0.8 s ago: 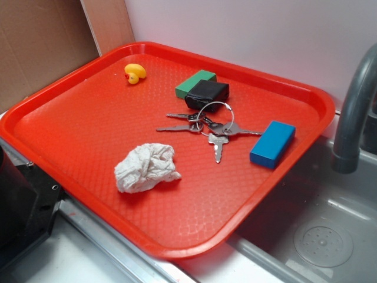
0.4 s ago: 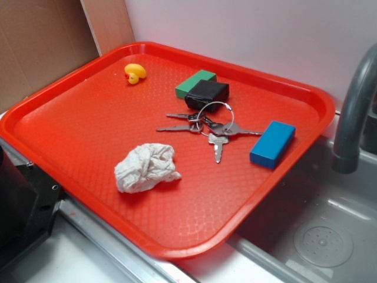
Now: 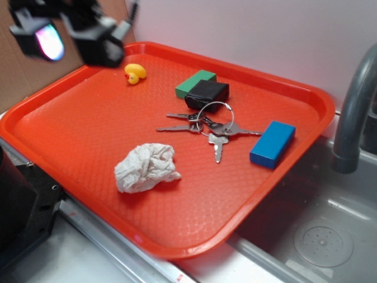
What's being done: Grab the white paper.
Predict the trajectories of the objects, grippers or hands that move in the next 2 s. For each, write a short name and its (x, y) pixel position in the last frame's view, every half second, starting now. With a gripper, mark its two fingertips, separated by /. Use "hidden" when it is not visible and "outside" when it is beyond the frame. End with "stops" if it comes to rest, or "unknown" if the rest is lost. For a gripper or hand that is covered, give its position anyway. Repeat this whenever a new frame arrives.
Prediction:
crumpled white paper: (147, 167) (147, 167) (144, 168) (107, 129) (84, 105)
robot's right gripper: (63, 64)/(110, 68) (126, 151)/(175, 157) (138, 173)/(176, 181) (115, 173)/(131, 179) (69, 66)/(78, 72)

